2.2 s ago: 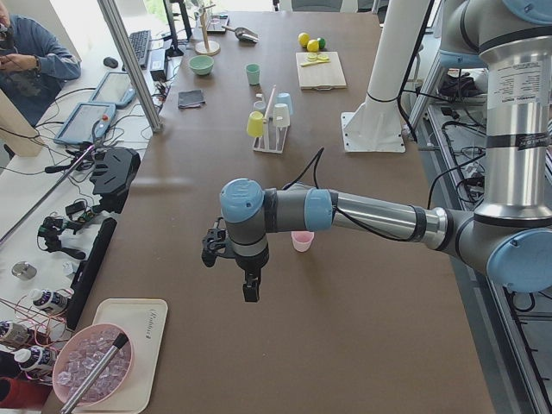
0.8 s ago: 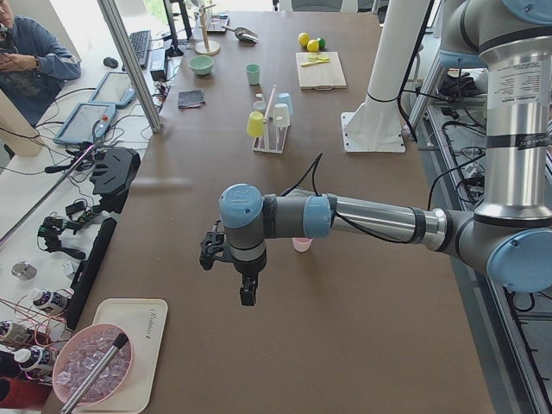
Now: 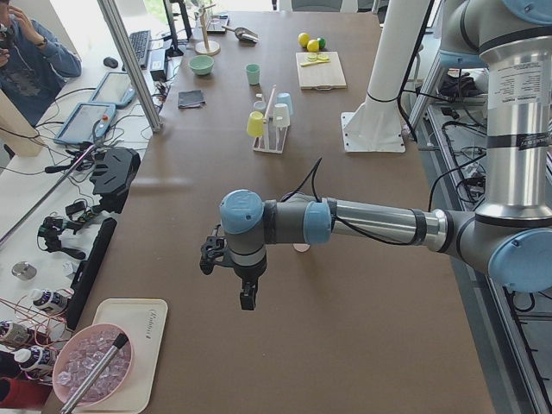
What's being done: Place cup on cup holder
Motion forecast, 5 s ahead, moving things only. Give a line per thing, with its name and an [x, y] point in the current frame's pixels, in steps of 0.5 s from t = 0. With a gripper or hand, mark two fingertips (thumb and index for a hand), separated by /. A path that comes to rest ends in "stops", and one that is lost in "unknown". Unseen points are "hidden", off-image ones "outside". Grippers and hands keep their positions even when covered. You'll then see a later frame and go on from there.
hand on the right: [13, 19]/[9, 8] [12, 19]/[8, 7] [13, 19]/[8, 7] [16, 18]/[11, 7] [18, 17]/[13, 6] [19, 16]/[14, 5] [19, 15]/[16, 4] [20, 20]/[16, 10] [19, 28]/[14, 22] [11, 37]/[8, 36] [4, 45]/[2, 49]
robot's left gripper: [251, 305]/[256, 273] [252, 308]/[257, 277] [255, 314]/[259, 282] [247, 310]/[253, 280] [230, 294]/[236, 265] [230, 261]/[238, 237] [231, 245]/[242, 224] [236, 243]/[249, 221] [249, 235]/[260, 214] [263, 234]/[272, 214] [269, 235]/[279, 216]
robot's right gripper: [275, 11]/[275, 4] [276, 11]/[276, 4] [276, 11]/[276, 4] [275, 11]/[275, 4] [275, 11]/[275, 4] [275, 11]/[275, 4] [271, 12]/[273, 5] [262, 21]/[264, 14] [251, 38]/[254, 31] [245, 51]/[245, 43] [241, 64]/[238, 55]

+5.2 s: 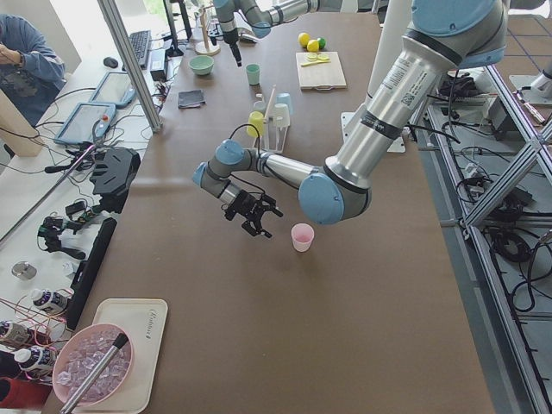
pink cup: [302, 237] [302, 237] [302, 237] [303, 238] [304, 238] [304, 238] [300, 236] [295, 234] [285, 230] [253, 213] [237, 204]
robot's left gripper: [271, 236]/[282, 217] [280, 241]/[291, 222] [286, 244]/[296, 225] [292, 246]/[301, 227] [296, 249]/[305, 229] [298, 248]/[306, 228] [301, 244]/[308, 227] [297, 243]/[302, 227] [283, 237]/[288, 222] [250, 223]/[257, 208] [220, 193]/[230, 181]
robot's right gripper: [240, 66]/[236, 57] [234, 73]/[229, 64] [238, 76]/[234, 68] [245, 81]/[241, 72] [250, 81]/[245, 72] [252, 81]/[247, 72] [253, 82]/[248, 73] stops

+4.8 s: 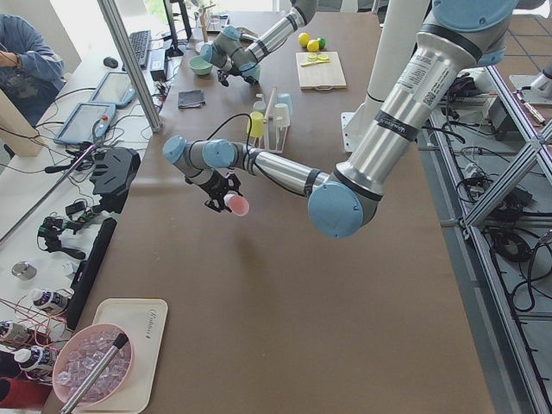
pink cup: [237, 204] hidden hidden hidden [269, 100] [274, 102] [281, 104] [281, 106] [279, 107] [278, 109] [279, 113]
green cup: [252, 74] [244, 69] [236, 65] [226, 63] [216, 61] [219, 63] [224, 66] [232, 71] [241, 77] [249, 83] [252, 88]
robot's left gripper: [232, 211]/[241, 198] [217, 174]/[228, 163] [232, 149]/[244, 139] [249, 122]/[262, 112] [263, 111]/[275, 103] [276, 113]/[287, 105] [280, 112]/[290, 104] [277, 112]/[287, 104] [274, 114]/[283, 106] [275, 117]/[284, 109] [275, 121]/[285, 113]
robot's right gripper: [257, 83]/[252, 77] [250, 80]/[246, 74] [234, 74]/[230, 69] [219, 77]/[215, 71] [210, 72]/[205, 67] [206, 67]/[201, 62] [216, 69]/[209, 67] [234, 72]/[226, 73] [246, 80]/[236, 80] [247, 84]/[236, 83] [251, 90]/[240, 89]

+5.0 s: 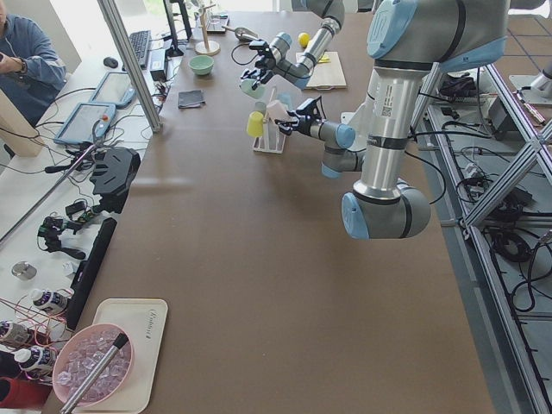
pink cup: [279, 113] [278, 117] [278, 122] [278, 126] stops
green cup: [252, 88] [254, 91] [255, 95] stops
robot's left gripper: [275, 121]/[285, 113] [274, 120]/[289, 108] [277, 136]/[293, 125] [250, 179]/[263, 161] [238, 234]/[244, 210] [235, 288]/[242, 259] [244, 304]/[250, 273] [257, 318]/[260, 285] [260, 321]/[261, 288] [263, 324]/[263, 290] [268, 325]/[268, 291]
robot's right gripper: [252, 90]/[241, 89] [256, 92]/[244, 91] [257, 91]/[246, 90] [260, 86]/[244, 84] [242, 75]/[228, 71] [218, 66]/[208, 59] [218, 75]/[212, 66] [229, 70]/[226, 61] [243, 54]/[243, 44] [259, 40]/[259, 29] [271, 23]/[270, 15]

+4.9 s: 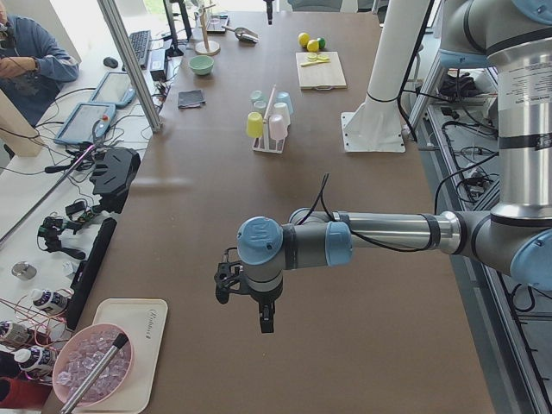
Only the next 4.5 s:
hand on the right: [3, 59]/[0, 66] [2, 57]/[0, 64] [2, 56]/[0, 62] [2, 51]/[0, 56] stops
robot's left gripper: [268, 325]/[268, 291] [269, 325]/[269, 291] [271, 325]/[270, 291] [272, 326]/[271, 291] [272, 326]/[272, 291] [277, 329]/[276, 294] [278, 330]/[276, 295] stops
robot's right gripper: [268, 27]/[268, 18] [278, 9]/[277, 1] [279, 2]/outside stops

